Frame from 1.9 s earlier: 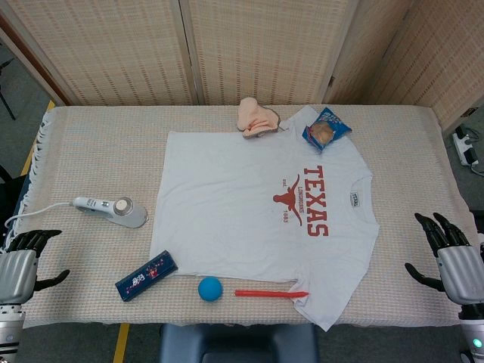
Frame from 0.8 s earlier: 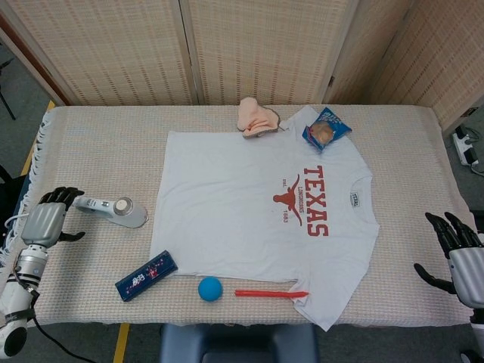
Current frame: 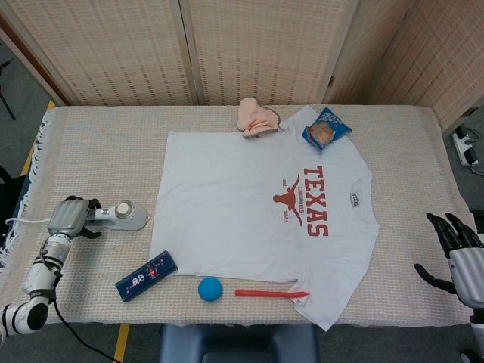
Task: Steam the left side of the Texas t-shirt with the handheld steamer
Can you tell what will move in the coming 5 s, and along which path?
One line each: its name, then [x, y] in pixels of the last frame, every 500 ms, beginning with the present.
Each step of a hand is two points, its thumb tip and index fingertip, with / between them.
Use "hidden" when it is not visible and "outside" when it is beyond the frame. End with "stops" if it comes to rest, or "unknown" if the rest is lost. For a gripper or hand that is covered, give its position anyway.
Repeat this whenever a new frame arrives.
white handheld steamer: [113, 216] [113, 221] [113, 219] [116, 216] [138, 207] [187, 221] [208, 223] [175, 201] [154, 192] [188, 207] [181, 210]
left robot hand: [101, 234]/[99, 208] [98, 228]/[96, 206] [98, 224]/[96, 211] [107, 222]/[102, 209] [125, 212]/[120, 199] [173, 223]/[173, 209] [196, 224]/[198, 210] [165, 205]/[163, 191] [143, 199]/[138, 185] [177, 211]/[174, 198] [169, 212]/[169, 199]
right robot hand: [416, 265]/[427, 213] [415, 265]/[427, 214] [417, 266]/[428, 215] [412, 268]/[421, 216] [371, 278]/[361, 231] [348, 279]/[334, 246] [335, 281]/[320, 253] [334, 281]/[318, 254] [334, 281]/[317, 255] [337, 281]/[321, 254] [337, 281]/[321, 253]

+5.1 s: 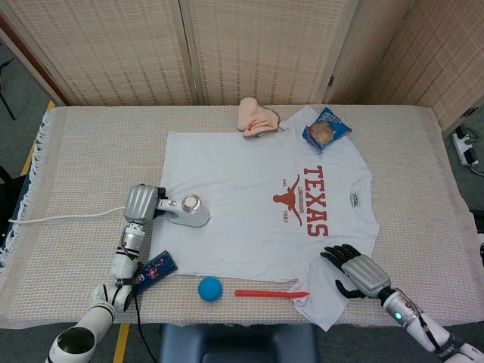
white handheld steamer: [177, 209] [140, 201] [166, 205] [203, 219] [185, 209] [169, 209] [182, 225] [195, 245] [156, 197] [106, 200] [103, 204]
left robot hand: [164, 212]/[166, 199] [126, 204]/[125, 190] [152, 207]/[153, 193] [188, 219]/[192, 204] [172, 209]/[174, 194] [157, 211]/[157, 197] [168, 225]/[171, 211] [178, 242]/[185, 228] [138, 199]/[141, 184] [92, 204]/[91, 190] [87, 209]/[78, 172]
right robot hand: [337, 281]/[321, 253] [335, 281]/[319, 253] [337, 280]/[321, 253] [340, 280]/[324, 252] [339, 281]/[323, 253] [337, 281]/[321, 253] [338, 281]/[322, 253] [338, 281]/[323, 253] [346, 276]/[330, 247] [350, 272]/[335, 241] [353, 273]/[338, 241]

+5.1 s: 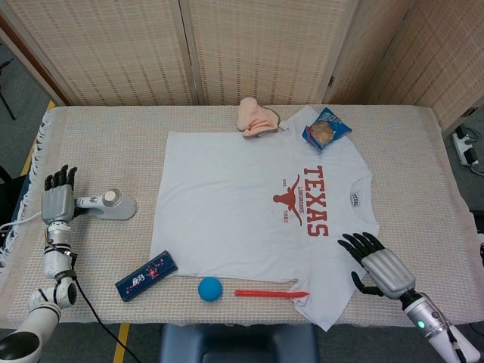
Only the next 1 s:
left robot hand: [85, 210]/[76, 168] [86, 212]/[78, 175] [69, 224]/[58, 190]
right robot hand: [353, 273]/[338, 241] [355, 270]/[340, 238] [379, 262]/[371, 217]

